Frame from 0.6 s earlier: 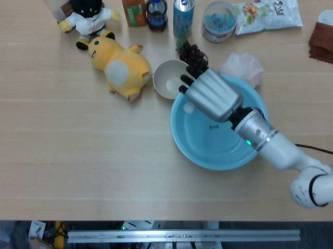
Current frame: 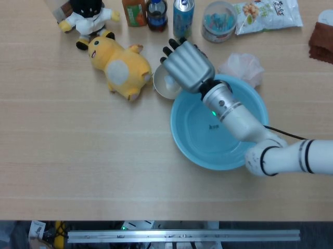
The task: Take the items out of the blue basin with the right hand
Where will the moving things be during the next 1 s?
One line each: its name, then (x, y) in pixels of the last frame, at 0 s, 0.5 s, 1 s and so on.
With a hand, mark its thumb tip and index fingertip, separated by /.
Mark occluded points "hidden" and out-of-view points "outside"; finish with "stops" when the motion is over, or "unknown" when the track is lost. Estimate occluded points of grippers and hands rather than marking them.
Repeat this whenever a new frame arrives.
green and white glue stick: (176, 78) (165, 75) (171, 81)
five-fingered robot hand: (176, 73)/(163, 61) (172, 72)/(155, 55) (200, 61)/(189, 41)

